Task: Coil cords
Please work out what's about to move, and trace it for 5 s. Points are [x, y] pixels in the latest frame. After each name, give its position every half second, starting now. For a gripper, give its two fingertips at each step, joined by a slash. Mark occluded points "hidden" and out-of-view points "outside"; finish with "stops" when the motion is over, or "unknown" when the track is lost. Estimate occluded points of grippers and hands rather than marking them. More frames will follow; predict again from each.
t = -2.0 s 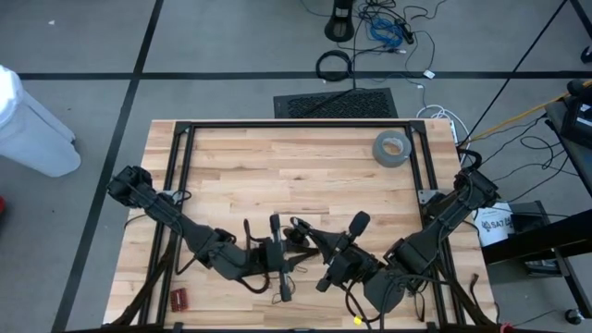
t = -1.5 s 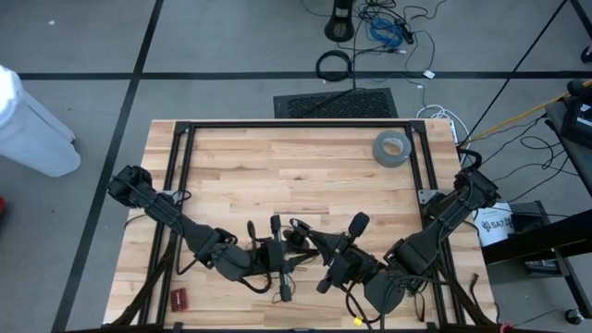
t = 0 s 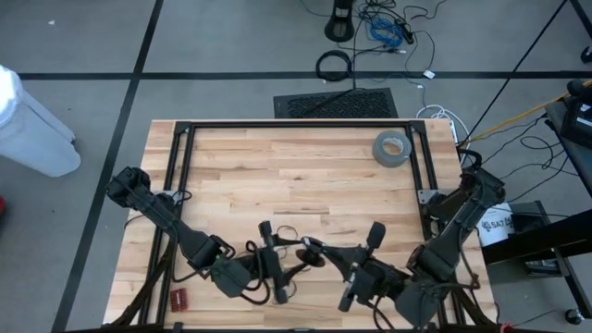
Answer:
black wire spool: [311, 253] [321, 265] [325, 265] [331, 266] [334, 268] [327, 270] [319, 269] [312, 264] [311, 267] [307, 257] [302, 247]
robot's left gripper: [306, 241]/[311, 261] [317, 268]/[316, 289] [328, 262]/[326, 282] [325, 260]/[324, 280] [325, 262]/[324, 271] [300, 246]/[300, 246] [277, 232]/[277, 232] [273, 243]/[273, 243] [273, 243]/[273, 243] [276, 243]/[276, 243] [274, 232]/[274, 232]
robot's right gripper: [323, 248]/[323, 248] [336, 262]/[336, 262] [336, 261]/[336, 261] [345, 262]/[345, 262] [347, 263]/[347, 263] [342, 263]/[342, 263] [330, 268]/[330, 268] [320, 258]/[320, 258] [317, 261]/[317, 261] [311, 246]/[311, 246] [308, 239]/[308, 239]

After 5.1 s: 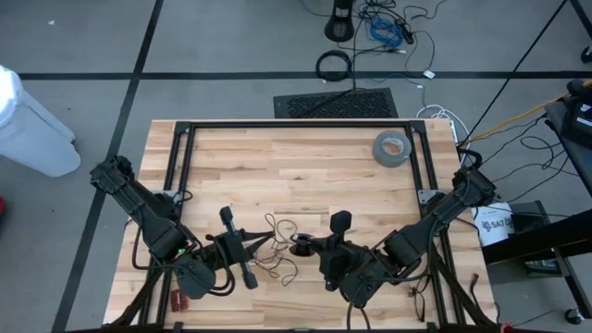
black wire spool: [302, 245] [300, 227] [297, 218] [297, 220] [298, 224] [300, 224] [305, 229] [314, 242] [321, 252] stops
thin dark cord: [277, 252] [278, 252] [281, 254] [285, 253] stops
robot's left gripper: [274, 232]/[274, 233] [277, 238]/[277, 239] [290, 251]/[290, 251] [305, 253]/[305, 253] [311, 254]/[311, 254] [323, 254]/[323, 254] [321, 249]/[322, 252] [319, 246]/[322, 262] [321, 260]/[320, 276] [321, 265]/[319, 287] [315, 258]/[313, 282]
robot's right gripper: [307, 240]/[307, 240] [304, 222]/[304, 222] [305, 212]/[305, 212] [305, 217]/[305, 217] [309, 221]/[309, 221] [309, 221]/[309, 221] [315, 227]/[315, 227] [325, 236]/[325, 236] [334, 248]/[334, 248] stops

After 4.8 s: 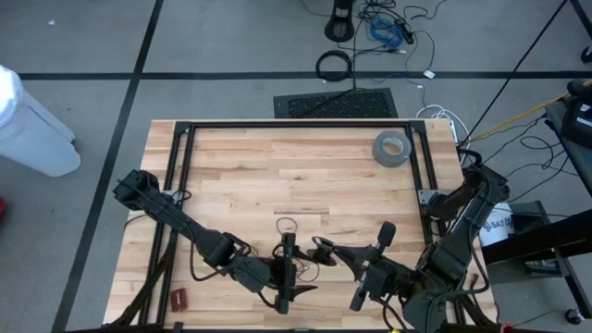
robot's left gripper: [318, 262]/[316, 287] [314, 259]/[312, 283] [312, 250]/[312, 273] [307, 251]/[306, 273] [302, 248]/[302, 268] [303, 267]/[301, 289] [307, 255]/[306, 277] [313, 257]/[311, 281] [323, 254]/[320, 275] [328, 256]/[326, 278] [326, 259]/[325, 271]

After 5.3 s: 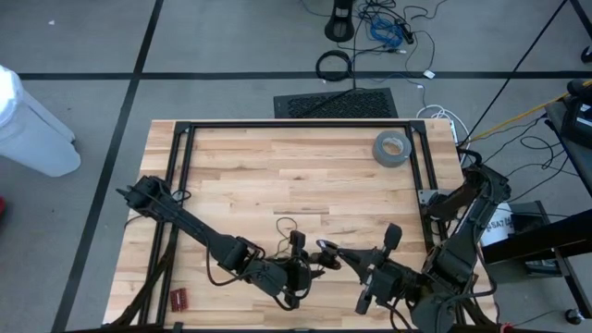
black wire spool: [327, 255] [327, 254] [327, 257] [322, 259] [317, 261] [311, 263] [306, 259] [301, 239] [296, 233] [299, 244] [303, 249]
robot's left gripper: [325, 262]/[324, 271] [324, 263]/[324, 264] [297, 233]/[297, 234] [270, 224]/[271, 225] [262, 240]/[263, 241] [267, 255]/[267, 256] [268, 258]/[268, 259] [273, 264]/[273, 265] [297, 272]/[297, 274] [312, 272]/[312, 273] [317, 267]/[317, 268]
robot's right gripper: [338, 250]/[338, 250] [338, 250]/[338, 250] [339, 252]/[339, 252] [339, 253]/[339, 253] [328, 261]/[328, 261] [319, 261]/[319, 261] [312, 259]/[312, 259] [307, 234]/[307, 234] [302, 231]/[302, 231] [307, 241]/[307, 241] [313, 247]/[313, 247]

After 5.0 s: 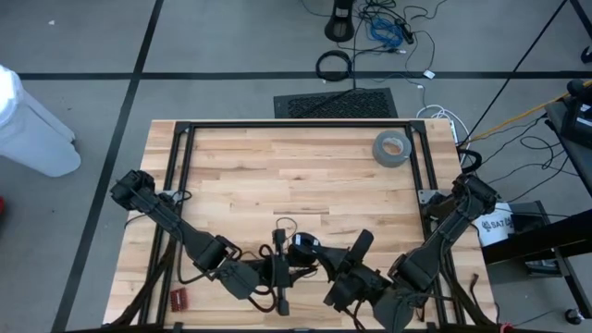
black wire spool: [303, 249] [303, 247] [302, 246] [302, 245] [302, 245] [302, 246] [303, 244] [303, 246] [302, 249] [304, 245] [314, 242]
robot's left gripper: [317, 267]/[317, 268] [317, 270]/[317, 271] [319, 271]/[319, 273] [323, 266]/[324, 267] [323, 268]/[323, 269] [322, 268]/[323, 269] [322, 269]/[322, 270] [319, 270]/[319, 271] [314, 266]/[314, 268] [312, 270]/[312, 271] [305, 290]/[305, 299]
robot's right gripper: [313, 247]/[313, 247] [312, 246]/[312, 246] [311, 243]/[311, 243] [311, 243]/[311, 243] [310, 246]/[310, 246] [309, 248]/[309, 248] [312, 244]/[312, 244] [311, 244]/[311, 244] [309, 247]/[309, 247] [312, 243]/[312, 243] [322, 240]/[322, 240]

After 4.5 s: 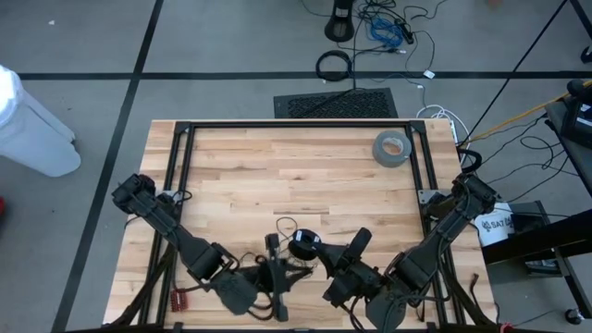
black wire spool: [304, 245] [314, 242] [327, 250] [334, 255] [331, 264] [317, 278] [311, 280] [309, 280] [308, 284] [308, 290] [306, 292]
robot's left gripper: [312, 270]/[312, 271] [305, 290]/[305, 299] [287, 298]/[285, 323] [261, 273]/[269, 297] [285, 267]/[288, 290] [292, 297]/[290, 314] [296, 289]/[297, 305] [299, 283]/[300, 300] [293, 294]/[293, 306] [290, 272]/[293, 283] [293, 277]/[295, 289]
robot's right gripper: [312, 243]/[312, 243] [322, 240]/[322, 240] [336, 249]/[336, 249] [347, 253]/[347, 253] [340, 263]/[340, 263] [325, 275]/[325, 275] [318, 276]/[318, 276] [317, 274]/[317, 274] [317, 275]/[317, 275] [313, 285]/[313, 285] [312, 288]/[312, 288]

